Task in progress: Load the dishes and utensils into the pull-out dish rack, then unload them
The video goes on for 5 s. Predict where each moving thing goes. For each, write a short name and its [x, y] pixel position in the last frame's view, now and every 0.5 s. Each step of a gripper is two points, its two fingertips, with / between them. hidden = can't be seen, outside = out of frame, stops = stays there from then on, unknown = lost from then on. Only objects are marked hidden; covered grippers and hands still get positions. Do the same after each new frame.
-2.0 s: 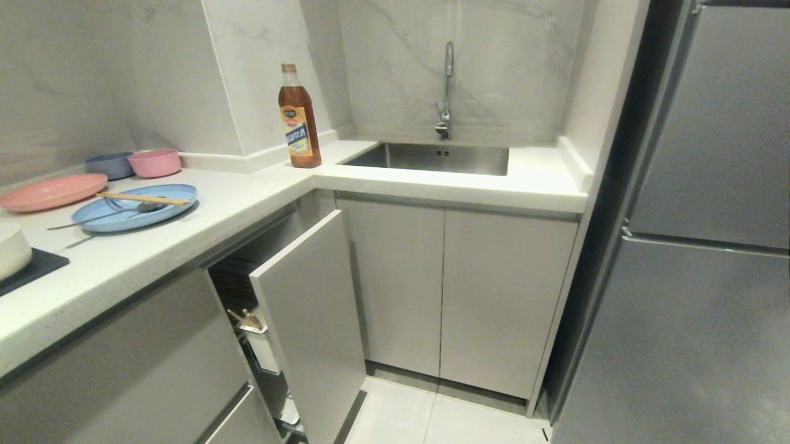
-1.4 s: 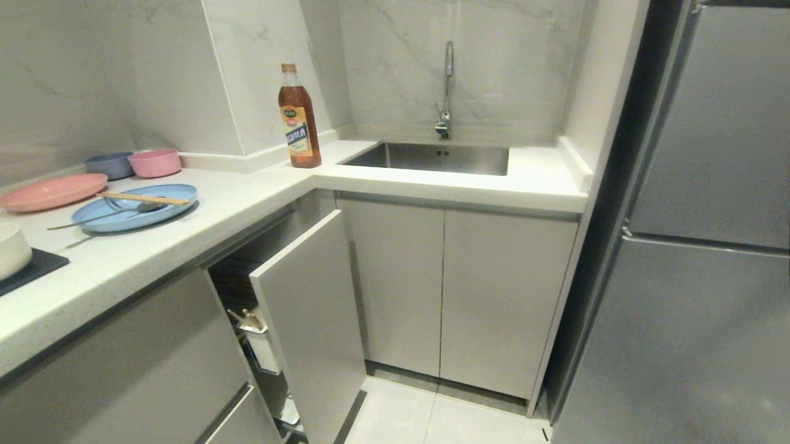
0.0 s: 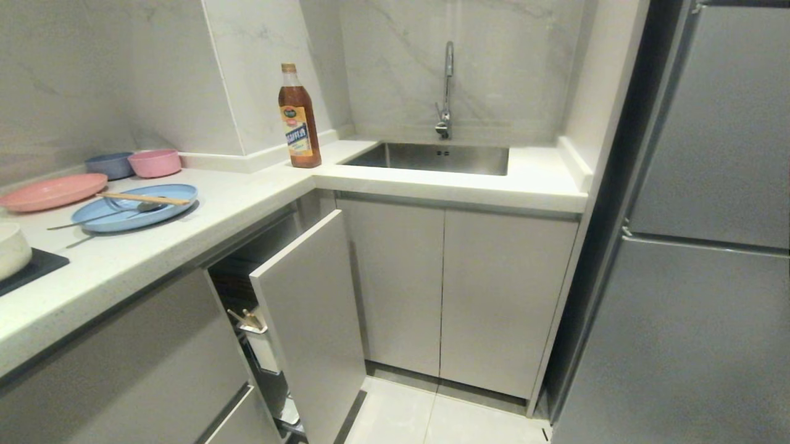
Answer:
pull-out dish rack drawer: [294, 331] [294, 331] [294, 331] [294, 331] [294, 331] [294, 331] [294, 331] [300, 331] [311, 334] [317, 336] [326, 339]
robot's left gripper: outside [106, 143]/[108, 143] [200, 203]/[201, 203] [231, 231]/[232, 231] [256, 248]/[257, 248] [267, 248]/[268, 248] [270, 252]/[271, 252] [286, 259]/[287, 259] [310, 265]/[311, 265] [332, 271]/[333, 270] [355, 282]/[356, 282]

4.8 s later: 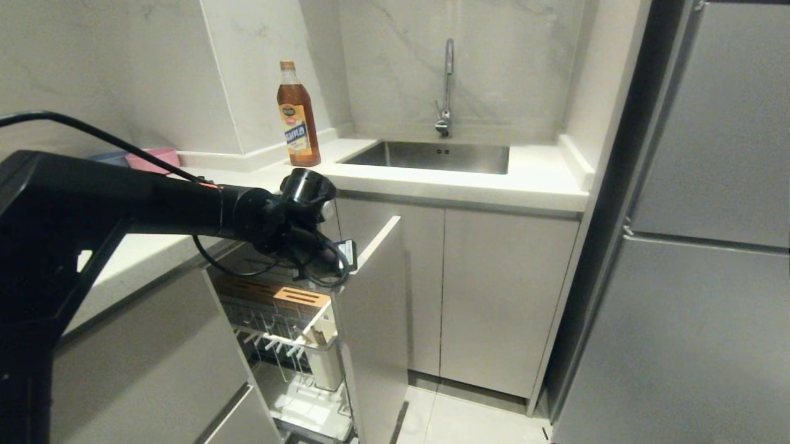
pull-out dish rack drawer: [322, 338] [332, 341] [338, 343] stops
robot's left gripper: [345, 277]/[346, 277] [367, 284]/[368, 284] [382, 289]/[383, 289] [394, 297]/[395, 296] [390, 292]/[391, 291] [364, 265]/[365, 264] [326, 220]/[327, 220] [255, 167]/[256, 166] [155, 124]/[156, 123] [125, 128]/[126, 128] [73, 157]/[75, 157]

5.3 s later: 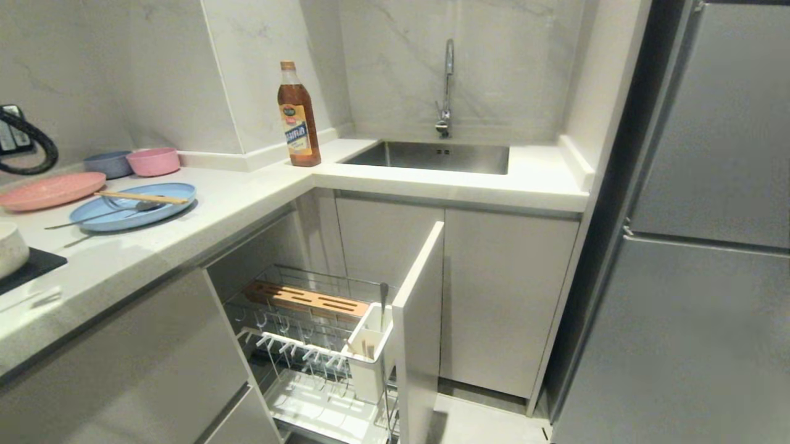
robot's left gripper: outside outside outside/[12, 203] outside/[37, 220] outside/[58, 233] outside/[65, 239] outside/[67, 242] outside/[62, 244] [14, 245]/[19, 245] outside/[0, 235] outside

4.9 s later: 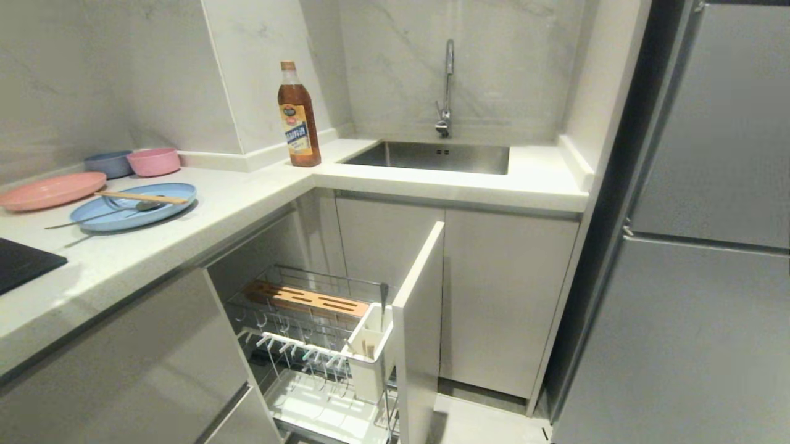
white bowl: hidden hidden [138, 148] [222, 175] [306, 201] [323, 224] [330, 245] [335, 261] [331, 255] stops
robot's left gripper: outside [18, 134]/[23, 134] [176, 112]/[179, 110] [287, 135]/[289, 133] [314, 174]/[315, 172] [332, 209]/[332, 208] [336, 237]/[337, 235] [335, 243]/[336, 242] [332, 234]/[333, 232] stops

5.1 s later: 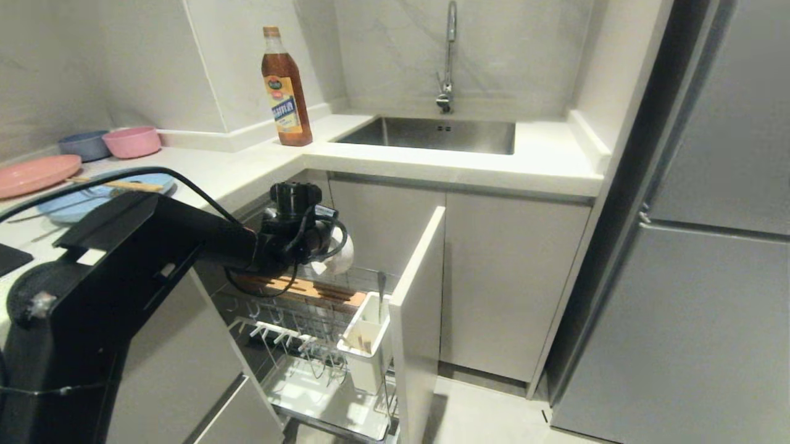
pull-out dish rack drawer: [341, 335] [336, 321] [331, 306] stops
white bowl: [328, 250] [326, 242] [323, 233] [324, 236] [324, 238] stops
robot's left gripper: [329, 230]/[330, 228] [327, 221]/[328, 219] [321, 211]/[322, 209] [311, 201]/[311, 200] [321, 218]/[321, 217] [325, 229]/[325, 222] [323, 239]/[326, 209] [312, 233]/[316, 189] [256, 191]/[261, 126] [159, 86]/[205, 5] [148, 86]/[162, 80]

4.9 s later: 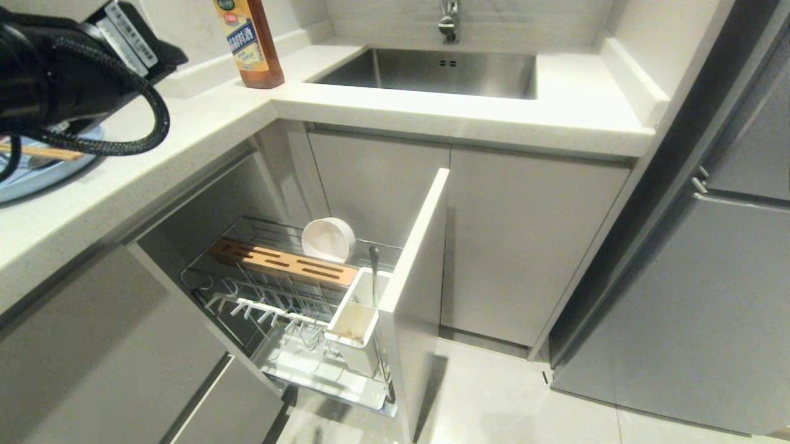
robot's left gripper: [150, 84]/[181, 67] [56, 61]/[57, 60] outside outside outside/[34, 124] outside/[57, 136] outside/[59, 138] outside/[66, 139] outside/[72, 142] outside/[75, 141] outside/[77, 142]

